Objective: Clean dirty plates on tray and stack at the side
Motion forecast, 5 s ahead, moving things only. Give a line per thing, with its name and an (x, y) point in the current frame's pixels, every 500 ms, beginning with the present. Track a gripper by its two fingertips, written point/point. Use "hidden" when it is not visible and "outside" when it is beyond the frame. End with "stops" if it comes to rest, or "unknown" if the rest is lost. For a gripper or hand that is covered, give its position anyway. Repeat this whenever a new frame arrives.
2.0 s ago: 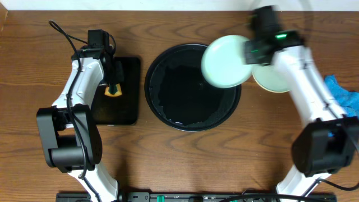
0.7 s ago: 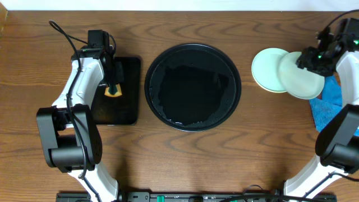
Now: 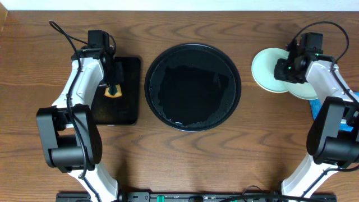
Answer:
pale green plate: (301, 76) (286, 72) (277, 69) stops
robot's left gripper: (112, 81)/(114, 81) (112, 81)/(114, 81) (112, 79)/(114, 79) (107, 78)/(121, 76) (95, 62)/(116, 58) stops
robot's right gripper: (275, 73)/(281, 74) (244, 63)/(253, 64) (243, 64)/(255, 64) (228, 67)/(244, 65) (220, 63)/(243, 57) (221, 67)/(245, 61) (221, 69)/(245, 63) (265, 29)/(310, 13) (274, 101)/(315, 93) (265, 111)/(301, 105) (256, 118)/(287, 112)

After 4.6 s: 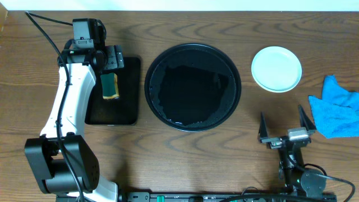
robot's left gripper: (92, 61)/(118, 57) (92, 61)/(118, 57) (92, 61)/(118, 57) (92, 61)/(118, 57) (92, 61)/(117, 57) (92, 61)/(117, 57) (73, 52)/(105, 47) (81, 112)/(110, 104) (73, 104)/(100, 97) (72, 109)/(99, 104) (88, 111)/(111, 106)
robot's right gripper: (262, 112)/(297, 106) (255, 118)/(286, 112) stops

